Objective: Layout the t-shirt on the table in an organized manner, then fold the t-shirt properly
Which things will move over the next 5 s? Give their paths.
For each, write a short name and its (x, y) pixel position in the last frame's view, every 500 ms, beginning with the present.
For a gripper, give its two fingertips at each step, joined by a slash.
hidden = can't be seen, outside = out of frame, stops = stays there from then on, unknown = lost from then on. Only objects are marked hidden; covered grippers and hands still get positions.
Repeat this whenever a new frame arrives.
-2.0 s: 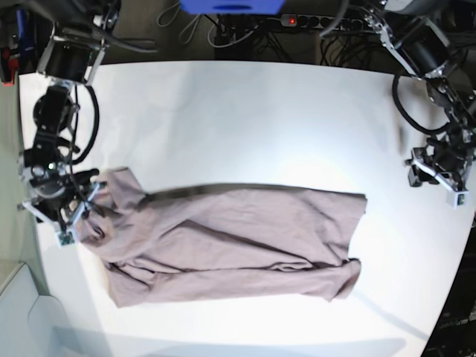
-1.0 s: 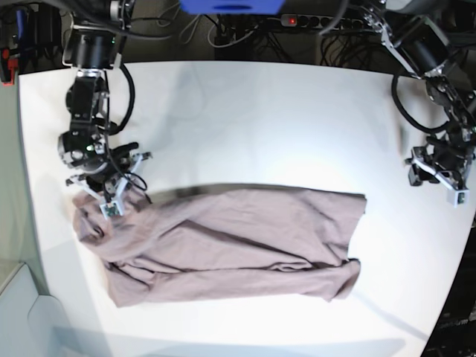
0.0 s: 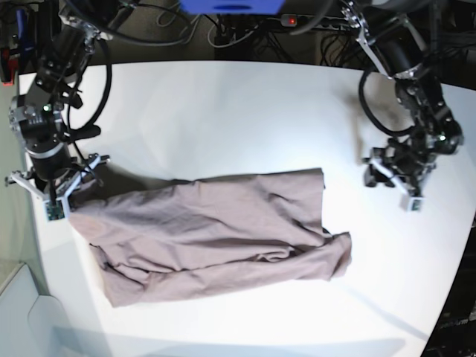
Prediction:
mauve t-shirt: (213, 234) (213, 234) (213, 235) (213, 235) (206, 241) (199, 248) (197, 250) (198, 250) (198, 249) (189, 243) (175, 232)
robot's left gripper: (383, 185)/(366, 183) (334, 174)/(317, 169) (321, 183)/(304, 177) (305, 181)/(304, 181) (334, 233)/(333, 233) (319, 258)/(318, 258) (344, 255)/(308, 261) (313, 239)/(274, 232) (291, 256)/(252, 254) (317, 286)/(277, 285) (314, 289)/(273, 285)
robot's right gripper: (71, 207)/(69, 208) (72, 204)/(70, 205) (77, 205)/(75, 205) (76, 205)/(75, 205) (59, 238)/(58, 239) (94, 259)/(92, 259) (87, 247)/(86, 247) (91, 243)/(89, 243) (94, 223)/(93, 223) (52, 232)/(51, 232) (65, 154)/(64, 155)

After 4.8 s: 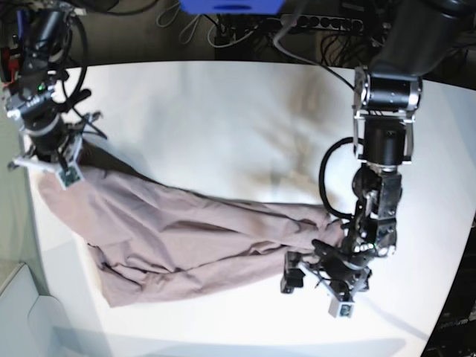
mauve t-shirt: (180, 237) (169, 226) (159, 215) (153, 209) stops
robot's left gripper: (325, 293)/(284, 289) (302, 268)/(262, 264) (321, 259)/(282, 254) (360, 267)/(322, 270) (377, 204)/(338, 199) (356, 161)/(317, 153) (334, 172)/(293, 156) (306, 206)/(263, 188) (307, 213)/(266, 200) (301, 211)/(273, 203) (292, 210)/(273, 204)
robot's right gripper: (71, 173)/(70, 174) (52, 143)/(50, 143) (38, 140)/(37, 141) (42, 128)/(31, 134) (38, 133)/(26, 139) (148, 155)/(137, 165) (206, 152)/(186, 173) (131, 117)/(110, 132) (104, 103)/(82, 114) stops

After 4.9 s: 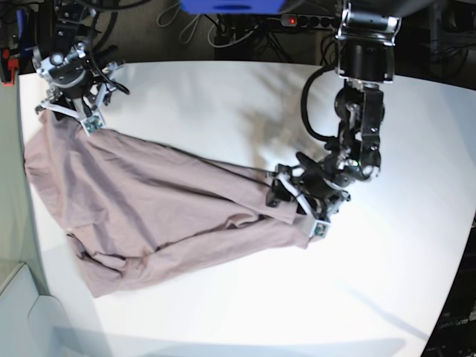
mauve t-shirt: (150, 208) (150, 208) (150, 209) (150, 213) (150, 216) (152, 217) (156, 217) (165, 213) stops
robot's left gripper: (295, 211)/(269, 203) (287, 208)/(278, 206) (283, 236)/(282, 236) (265, 262)/(265, 262) (271, 278)/(256, 283) (272, 248)/(261, 250) (294, 229)/(282, 231) (329, 222)/(318, 223) (331, 218)/(320, 220) stops
robot's right gripper: (105, 104)/(82, 115) (105, 102)/(83, 113) (101, 103)/(79, 114) (101, 109)/(79, 120) (98, 106)/(76, 117) (96, 103)/(73, 113) (94, 115)/(72, 125) (143, 160)/(119, 175) (234, 169)/(218, 191) (244, 173)/(229, 193) (231, 194)/(214, 212)

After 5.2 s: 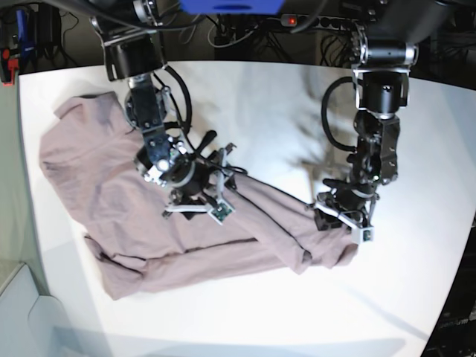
robot's left gripper: (330, 218)/(320, 220) (331, 218)/(320, 220) (332, 215)/(322, 217) (333, 219)/(321, 220) (316, 265)/(296, 267) (304, 261)/(284, 261) (305, 240)/(286, 240) (332, 222)/(310, 222) (317, 244)/(297, 245) (308, 242)/(288, 242) (308, 244)/(288, 244)
robot's right gripper: (231, 191)/(213, 209) (207, 204)/(186, 216) (164, 240)/(140, 247) (177, 192)/(153, 201) (170, 172)/(145, 181) (149, 166)/(124, 173) (146, 164)/(122, 171) (146, 173)/(121, 180) (144, 166)/(119, 173) (139, 158)/(114, 165) (139, 158)/(114, 164)

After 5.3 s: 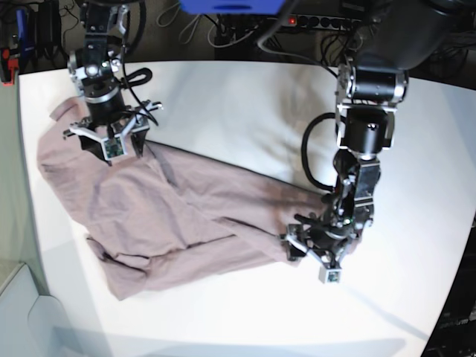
mauve t-shirt: (172, 205) (172, 205) (172, 205) (173, 204) (180, 201) (211, 188) (230, 176) (233, 173) (234, 173) (234, 174) (249, 169)
robot's left gripper: (309, 257)/(289, 257) (307, 249)/(287, 249) (296, 248)/(291, 248) (289, 262)/(287, 261) (337, 212)/(335, 212) (380, 123)/(378, 123) (377, 99)/(375, 99) (398, 105)/(380, 99) (396, 162)/(377, 157) (337, 165)/(337, 165) (376, 161)/(376, 161)
robot's right gripper: (139, 157)/(114, 164) (139, 157)/(114, 164) (139, 157)/(114, 164) (139, 159)/(114, 165) (139, 160)/(114, 167) (139, 167)/(114, 173) (133, 172)/(108, 179) (130, 170)/(105, 177) (125, 179)/(100, 186) (128, 200)/(102, 208) (139, 194)/(116, 201)

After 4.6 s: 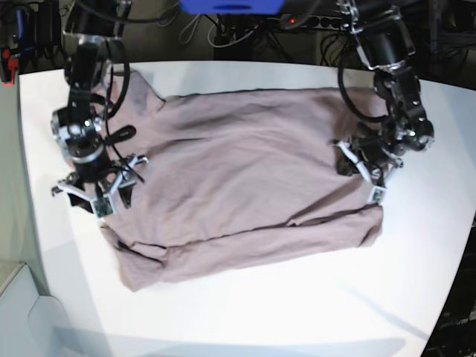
mauve t-shirt: (234, 174) (253, 168) (260, 163) (268, 157) (274, 153) (272, 155) (267, 159) (262, 164) (261, 163) (267, 159) (279, 154)
robot's left gripper: (341, 166)/(341, 166) (386, 161)/(386, 161) (381, 186)/(381, 186) (366, 165)/(366, 165) (368, 165)/(368, 165) (368, 165)/(368, 165) (370, 163)/(369, 163) (371, 157)/(371, 157) (372, 150)/(372, 150) (384, 136)/(384, 136) (396, 185)/(396, 185)
robot's right gripper: (127, 206)/(103, 214) (153, 177)/(130, 185) (184, 156)/(161, 169) (157, 194)/(135, 205) (159, 201)/(140, 210) (144, 257)/(143, 258) (171, 314)/(169, 315) (145, 334)/(143, 334) (110, 322)/(109, 322) (124, 299)/(106, 301) (172, 237)/(150, 244)

